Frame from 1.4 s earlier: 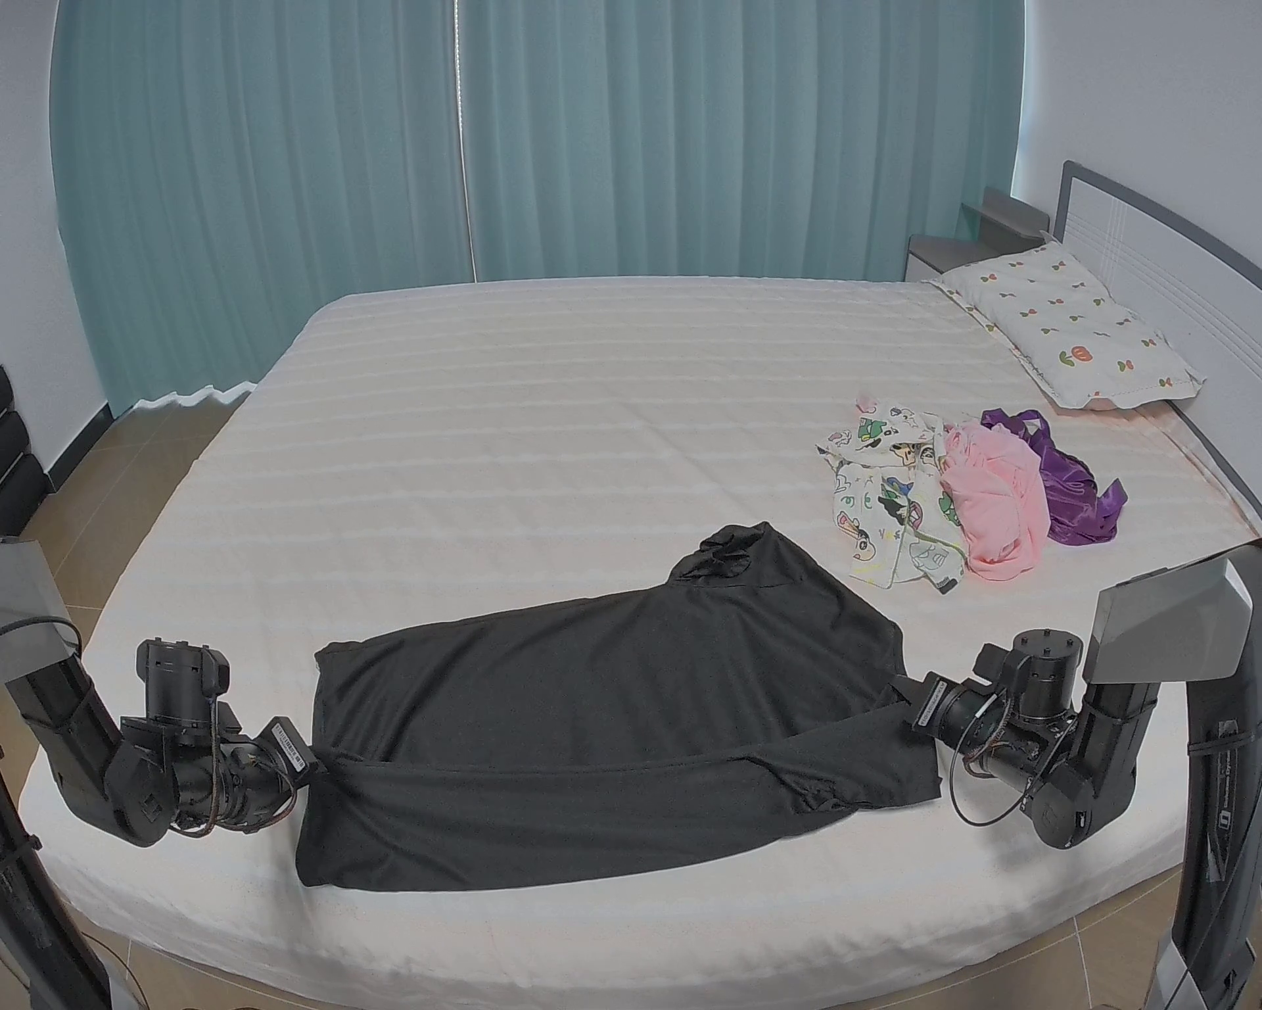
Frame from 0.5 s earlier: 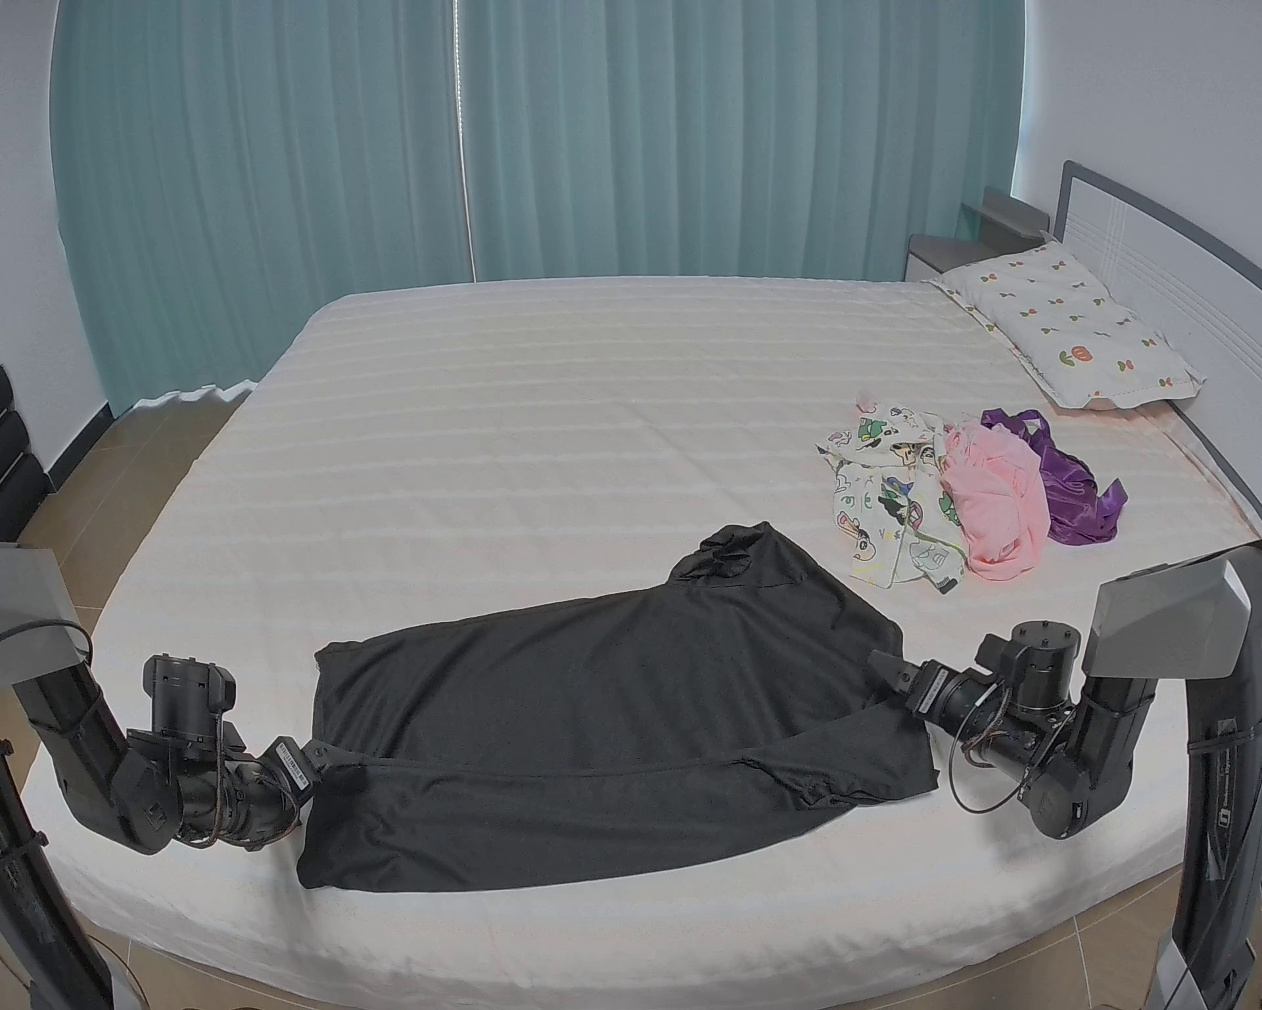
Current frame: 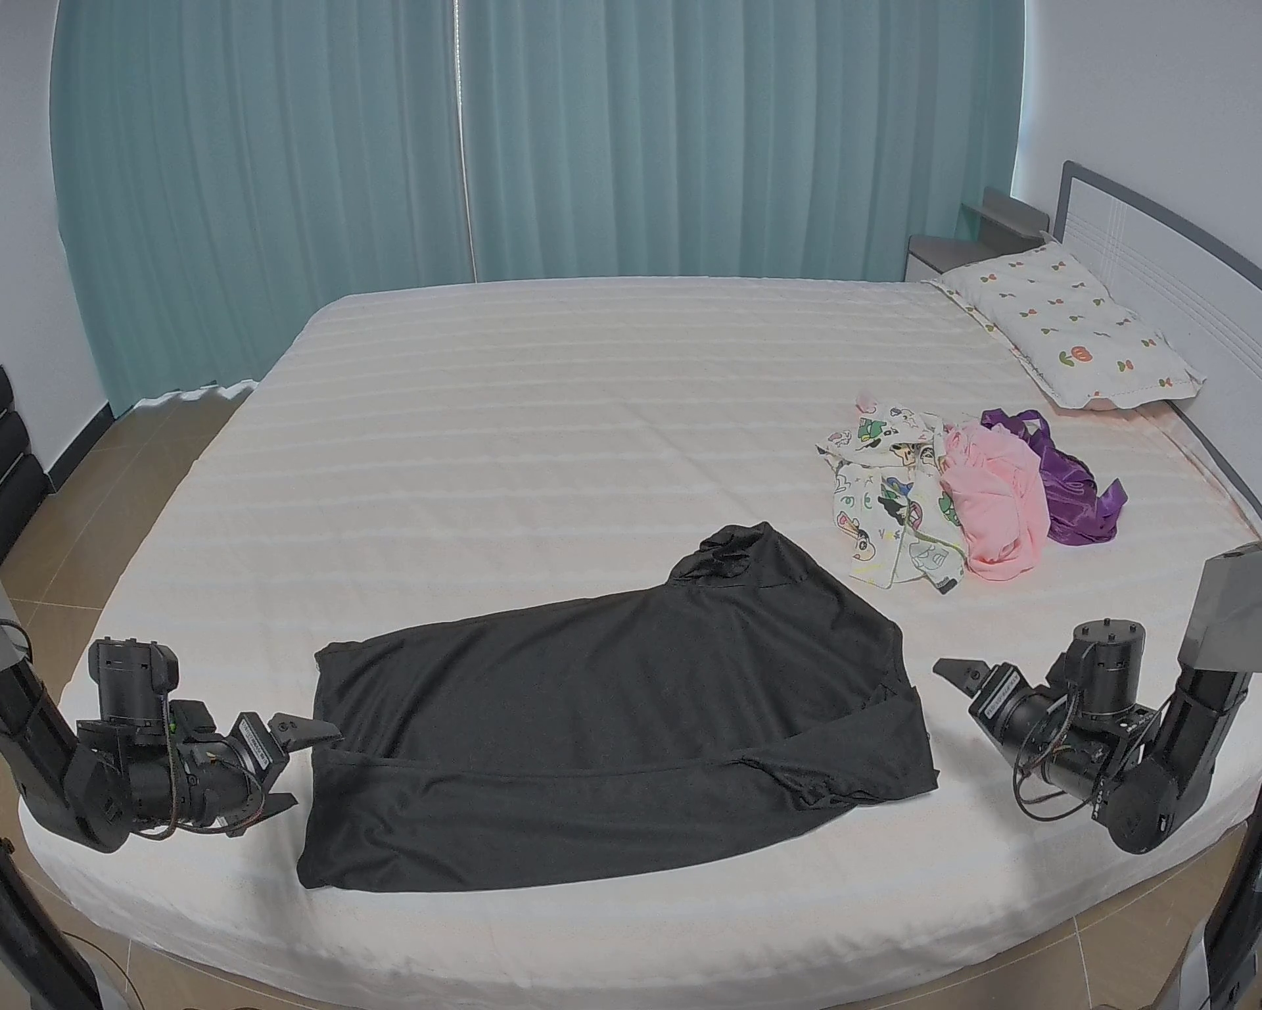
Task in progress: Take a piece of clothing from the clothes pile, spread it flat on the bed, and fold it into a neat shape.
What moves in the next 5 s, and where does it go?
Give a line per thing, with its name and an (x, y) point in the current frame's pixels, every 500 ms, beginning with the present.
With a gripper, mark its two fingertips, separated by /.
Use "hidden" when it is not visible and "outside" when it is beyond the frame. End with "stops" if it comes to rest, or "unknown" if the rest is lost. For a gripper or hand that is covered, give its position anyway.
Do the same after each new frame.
black T-shirt: (633, 728) (631, 719) (629, 710) stops
robot's left gripper: (294, 797)/(338, 734) (319, 835)/(354, 769) stops
robot's right gripper: (943, 661)/(988, 718) (910, 713)/(951, 786) (859, 712)/(907, 783) (874, 747)/(881, 757) (883, 729)/(886, 733) (873, 712)/(902, 749) (849, 703)/(897, 772) (872, 739)/(875, 743) (876, 717)/(879, 721) (881, 702)/(884, 706) (857, 676)/(901, 739)

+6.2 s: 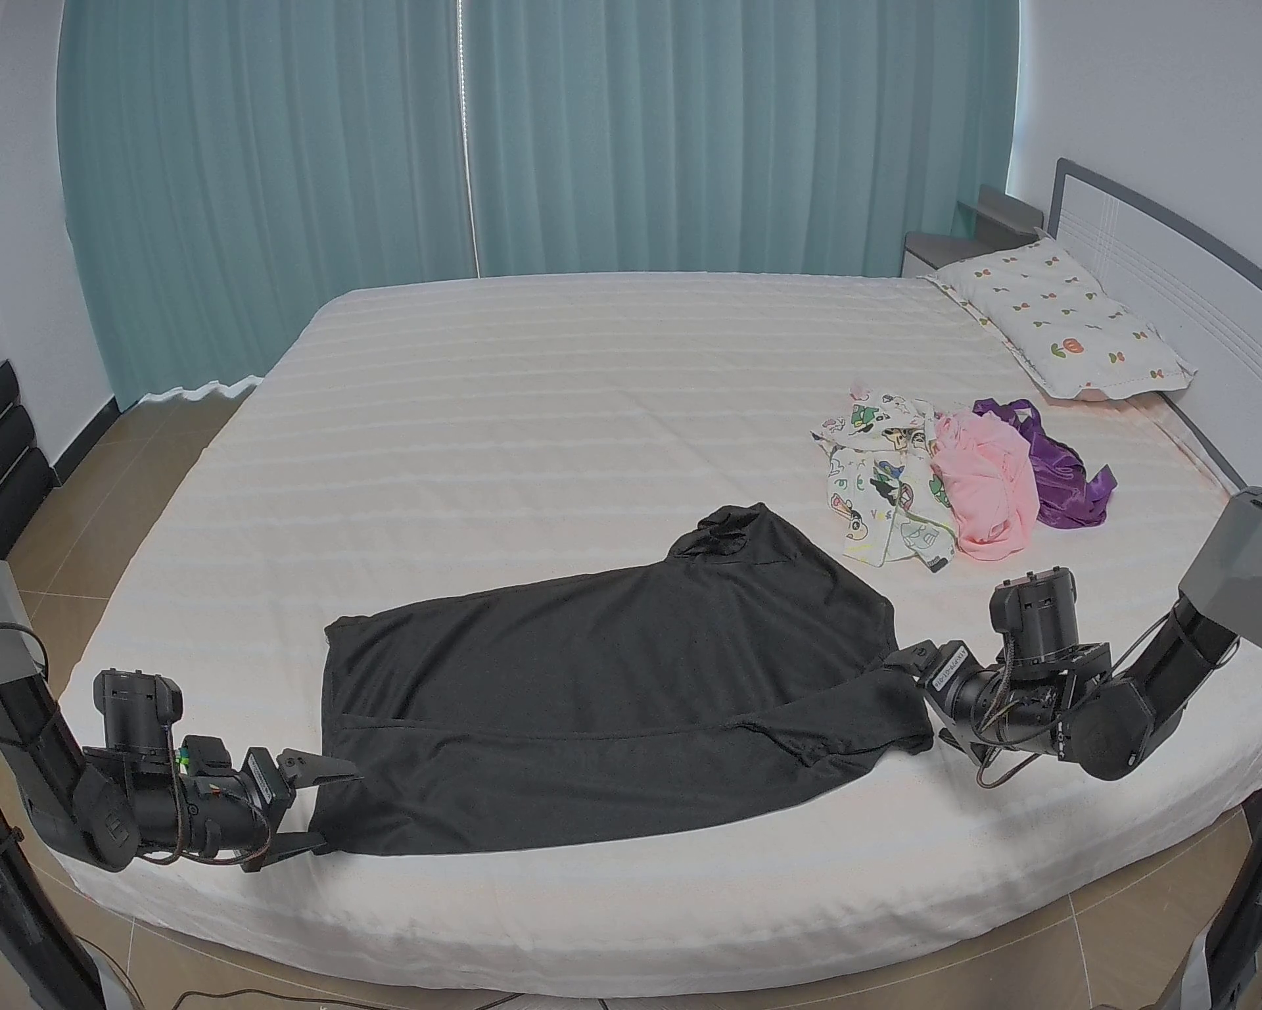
black T-shirt: (629, 700) (629, 700) (629, 700) (629, 700) (629, 700) (629, 700) (629, 700) (629, 700) (631, 705) (633, 728) (635, 751)
robot's left gripper: (322, 837)/(357, 772) (322, 836)/(357, 772) (323, 837)/(357, 772) (322, 836)/(357, 771) (322, 836)/(357, 771) (322, 836)/(357, 772) (322, 837)/(357, 772) (323, 838)/(358, 773) (323, 838)/(358, 774) (321, 840)/(355, 774) (289, 799)/(321, 728)
robot's right gripper: (892, 660)/(944, 728) (912, 703)/(915, 707) (911, 680)/(913, 684) (895, 626)/(898, 630) (913, 701)/(917, 705) (883, 718)/(939, 760) (887, 665)/(950, 720) (908, 671)/(911, 673) (904, 645)/(927, 668) (921, 615)/(962, 684) (936, 627)/(971, 701)

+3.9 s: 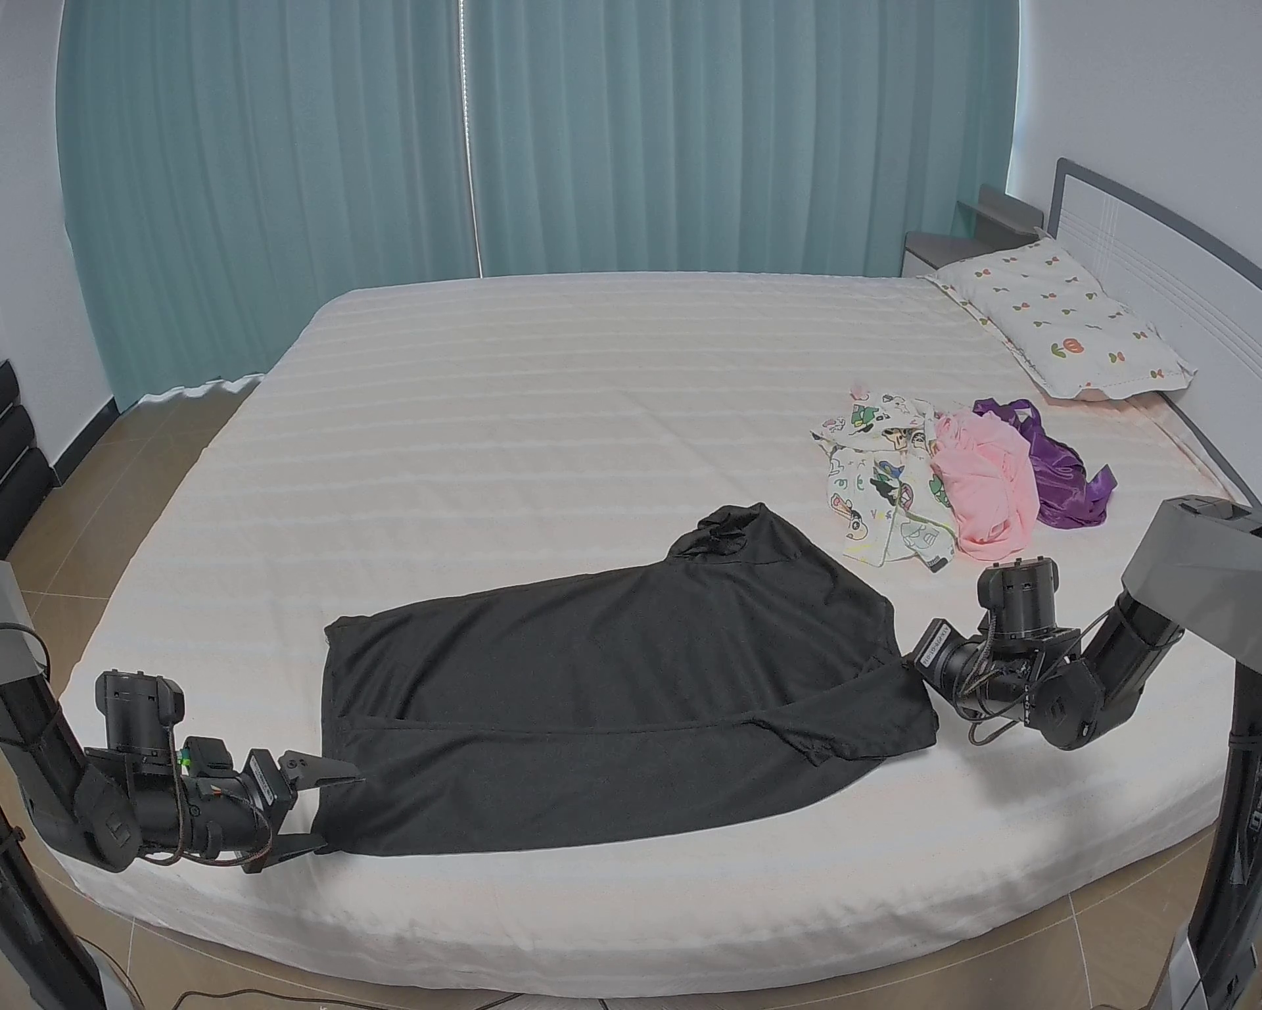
black T-shirt: (631, 700) (633, 723) (634, 746) (635, 770) (635, 789) stops
robot's left gripper: (323, 838)/(359, 774) (322, 840)/(357, 775) (298, 808)/(328, 737) (288, 797)/(321, 726) (277, 760)/(311, 689) (294, 700)/(334, 634) (288, 710)/(337, 654) (304, 716)/(345, 673) (308, 690)/(312, 686) stops
robot's right gripper: (911, 656)/(919, 663) (913, 608)/(957, 673) (935, 624)/(969, 698) (938, 635)/(972, 708) (935, 637)/(971, 710) (935, 639)/(970, 711) (932, 641)/(968, 713) (927, 644)/(964, 715) (882, 599)/(937, 654) (807, 583)/(879, 598) (774, 591)/(845, 599)

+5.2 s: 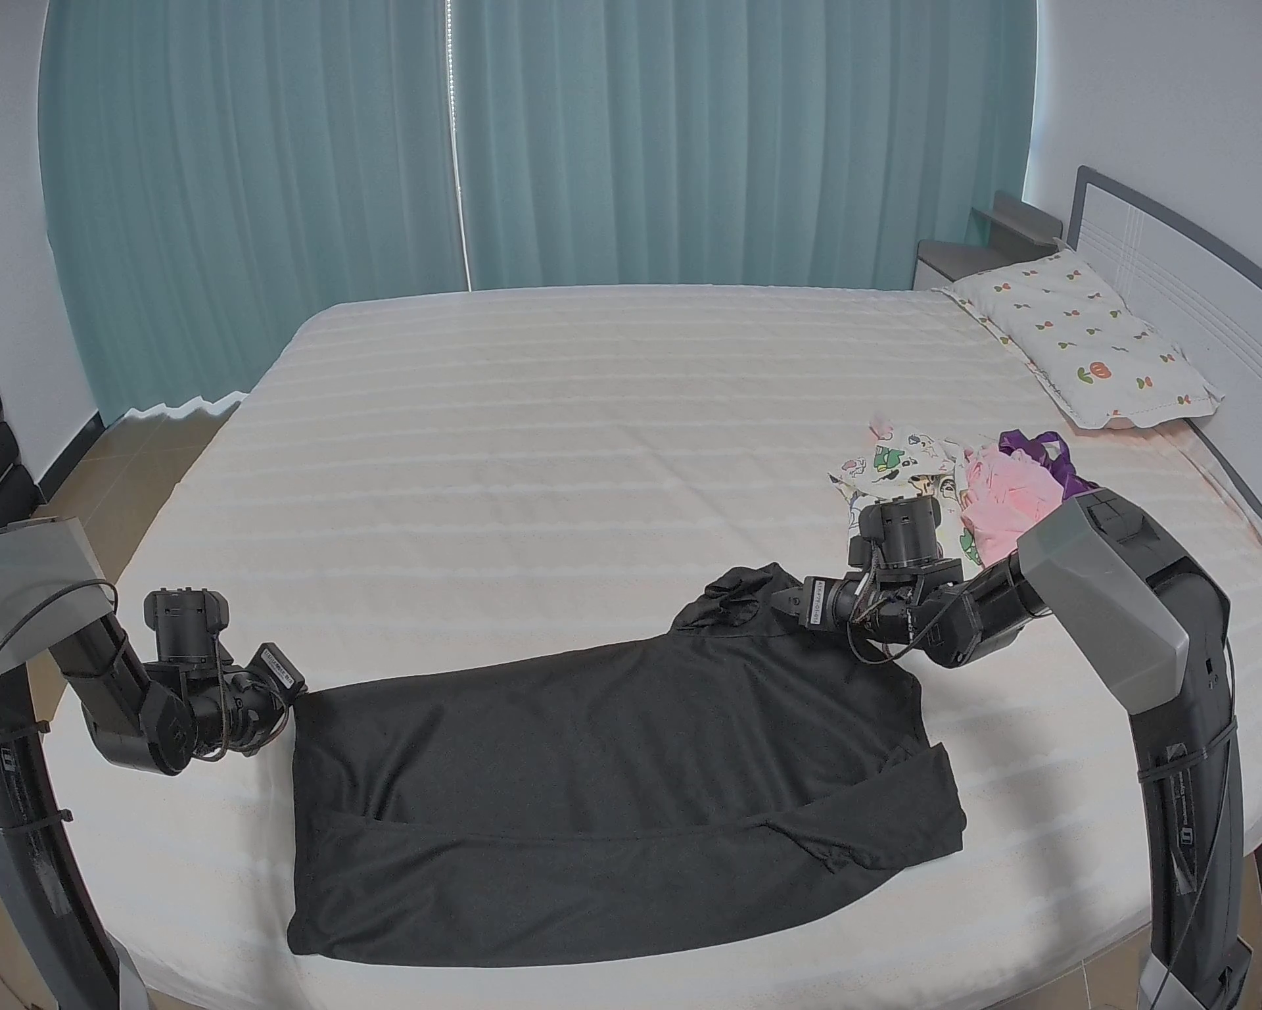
black T-shirt: (635, 789) (630, 781) (625, 773) (623, 769) (619, 789) (619, 827) (619, 838) stops
robot's left gripper: (302, 692)/(305, 687) (298, 685)/(301, 681) (274, 661)/(277, 657) (268, 655)/(271, 650) (262, 680)/(265, 676) (261, 750)/(265, 747) (288, 839)/(300, 831) (251, 840)/(308, 796) (279, 769)/(313, 700) (315, 799)/(345, 729) (318, 808)/(348, 739)
robot's right gripper: (777, 595)/(837, 602) (816, 590)/(819, 591) (848, 561)/(851, 563) (866, 557)/(869, 559) (897, 601)/(901, 603) (926, 684)/(930, 685) (922, 738)/(934, 742) (907, 678)/(967, 711) (849, 643)/(914, 676) (810, 679)/(878, 710) (856, 713)/(859, 714)

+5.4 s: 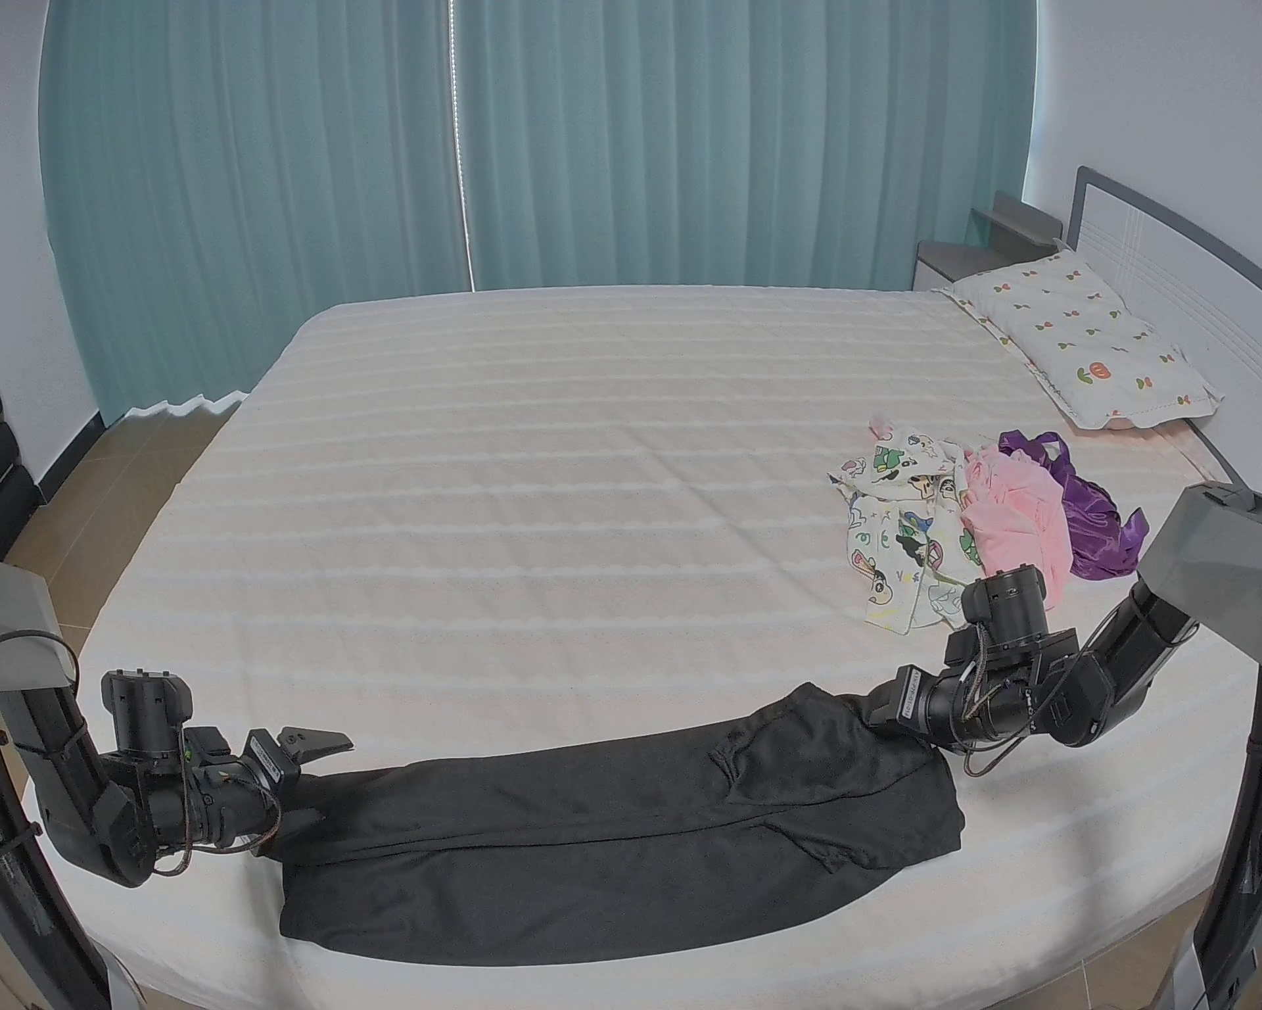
black T-shirt: (615, 838) (615, 838) (615, 838) (618, 838) (619, 838) (619, 838) (619, 833) (619, 809) stops
robot's left gripper: (319, 812)/(350, 743) (320, 813)/(351, 744) (321, 814)/(351, 745) (320, 814)/(351, 745) (321, 815)/(352, 746) (298, 796)/(329, 725) (283, 857)/(321, 786) (294, 844)/(331, 769) (320, 839)/(364, 764) (324, 854)/(369, 782) (323, 858)/(368, 787)
robot's right gripper: (876, 714)/(880, 716) (828, 666)/(896, 698) (796, 694)/(865, 721) (852, 715)/(856, 717) (846, 708)/(884, 725) (868, 655)/(929, 705) (877, 678)/(927, 748) (877, 698)/(925, 768) stops

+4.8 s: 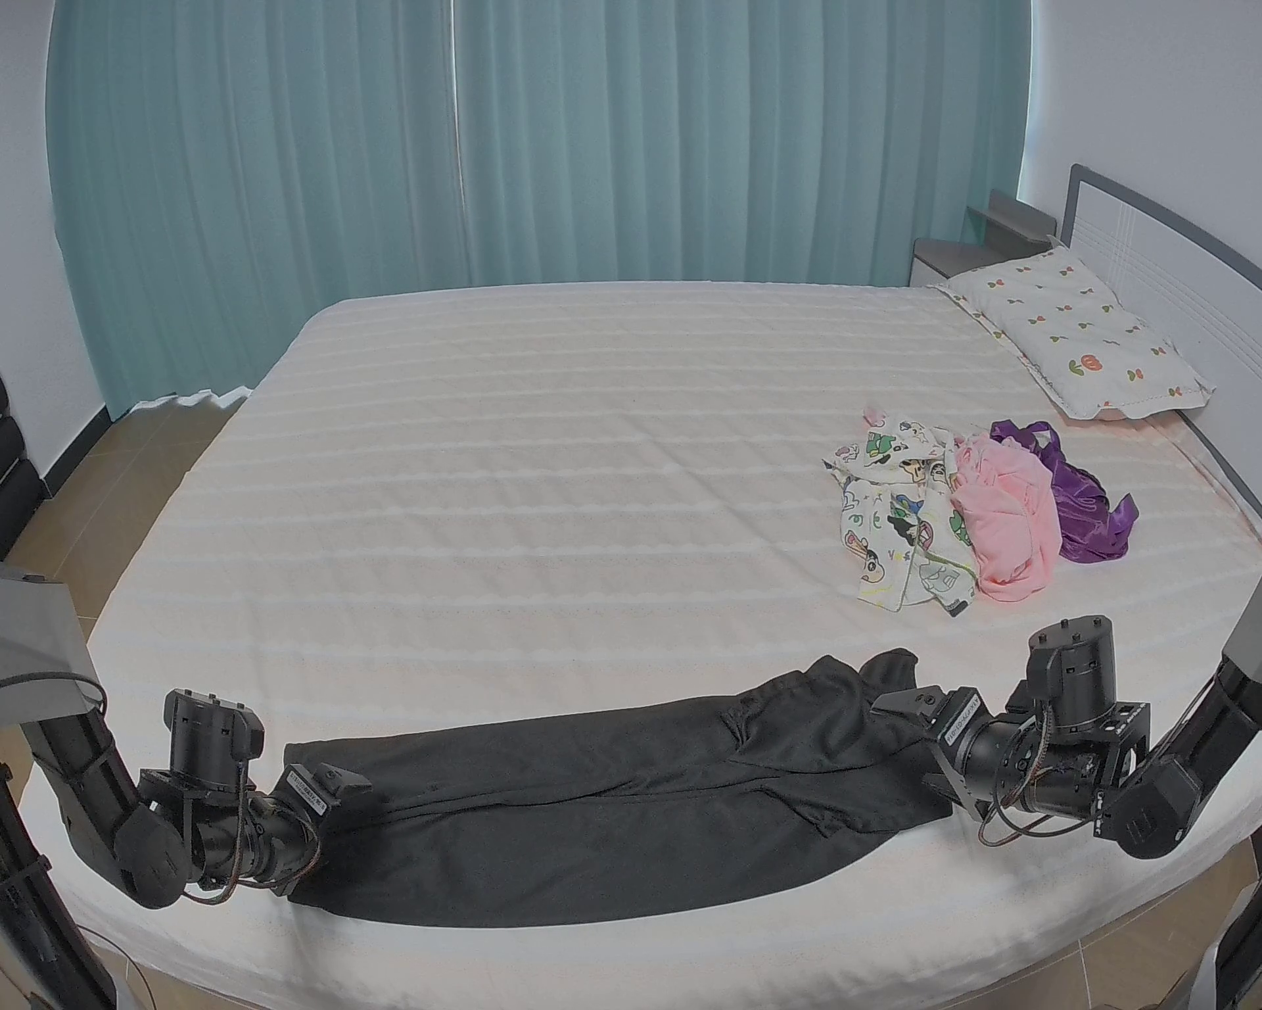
robot's left gripper: (324, 858)/(369, 787) (325, 840)/(366, 766) (321, 840)/(361, 766) (308, 814)/(346, 735) (349, 836)/(393, 762) (326, 840)/(365, 766) (273, 817)/(311, 744) (274, 829)/(313, 759) (300, 805)/(303, 800) (290, 765)/(292, 761) (271, 704)/(273, 699)
robot's right gripper: (881, 701)/(928, 773) (881, 703)/(927, 775) (881, 704)/(927, 776) (882, 703)/(929, 775) (881, 708)/(928, 779) (878, 711)/(926, 782) (877, 712)/(925, 782) (877, 713)/(925, 784) (875, 714)/(923, 784) (845, 680)/(894, 752) (823, 701)/(876, 768)

